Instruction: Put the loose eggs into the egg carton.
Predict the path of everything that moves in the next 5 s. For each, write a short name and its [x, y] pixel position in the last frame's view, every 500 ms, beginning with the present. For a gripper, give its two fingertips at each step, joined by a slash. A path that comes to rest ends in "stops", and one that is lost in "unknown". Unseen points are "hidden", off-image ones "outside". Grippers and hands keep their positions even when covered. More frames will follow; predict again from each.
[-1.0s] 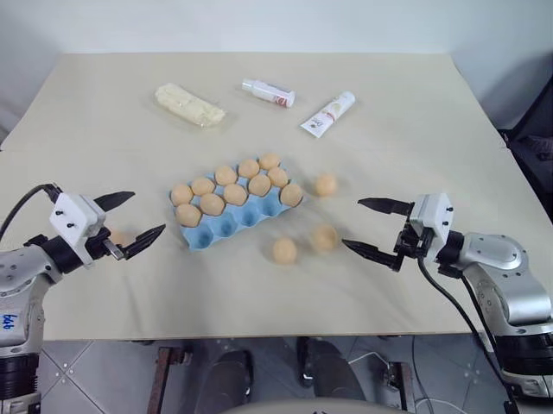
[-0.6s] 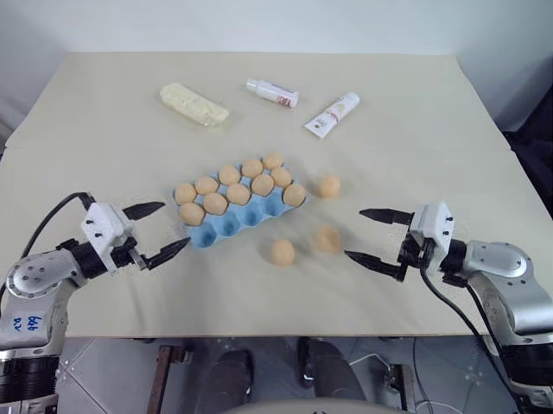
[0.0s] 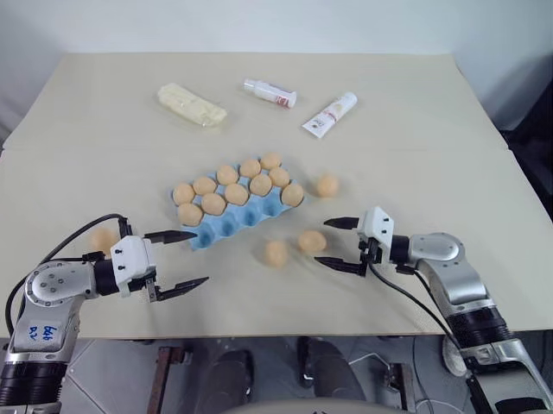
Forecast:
brown egg: [327, 185] [325, 185] [325, 185] [326, 185] [319, 187] [296, 194] [273, 202] [275, 203] [269, 203] [268, 203] [264, 198]
brown egg: [312, 241] [290, 232] [273, 237] [279, 231] [273, 228] [271, 228] [268, 228] [278, 228] [271, 228] stops
brown egg: [276, 253] [271, 253] [264, 259] [264, 264] [256, 257] [254, 255] [251, 252] [261, 253] [255, 251] [250, 247] [248, 248]
left gripper: [198, 235]/[209, 278] [185, 233]/[201, 272] [177, 235]/[196, 273] [179, 234]/[199, 271] [179, 229]/[201, 265] [168, 227]/[194, 260] [158, 225]/[187, 255] [180, 227]/[203, 261] [188, 227]/[206, 264] [174, 236]/[194, 273] [172, 235]/[194, 272]
right gripper: [323, 223]/[314, 258] [312, 227]/[307, 242] [316, 204]/[306, 231] [325, 171]/[306, 203] [324, 170]/[304, 196] [299, 173]/[282, 204] [274, 175]/[259, 212] [318, 187]/[303, 226] [320, 204]/[308, 242] [289, 210]/[277, 242] [269, 211]/[261, 233]

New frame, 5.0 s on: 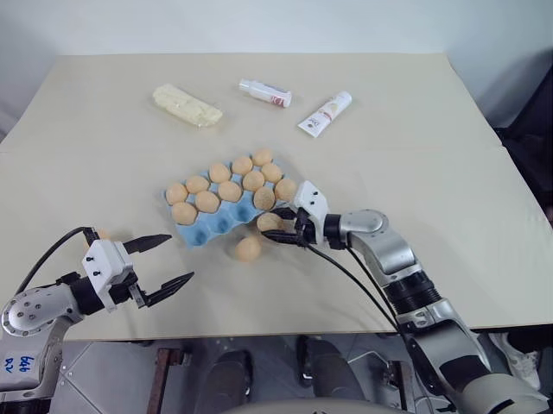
brown egg: [270, 224] [259, 212] [243, 208] [246, 210] [245, 210] [244, 210] [243, 210] [242, 210] [242, 210] stops
brown egg: [248, 248] [250, 259] [249, 257] [259, 252] [260, 251] [262, 251] [252, 242] [222, 207] [219, 219] [221, 218] [224, 218]
left gripper: [172, 235]/[194, 272] [162, 234]/[188, 267] [156, 242]/[183, 272] [169, 232]/[193, 266] [169, 237]/[193, 271] [169, 241]/[192, 276] [161, 246]/[186, 278] [147, 249]/[176, 277] [136, 252]/[168, 277] [79, 261]/[120, 272] [63, 257]/[104, 259]
right gripper: [269, 211]/[261, 233] [264, 201]/[251, 221] [258, 190]/[246, 220] [321, 206]/[309, 246] [295, 216]/[284, 254] [268, 227]/[259, 263] [242, 228]/[234, 255] [217, 189]/[204, 220] [226, 196]/[217, 237] [298, 221]/[293, 265] [306, 224]/[300, 268]

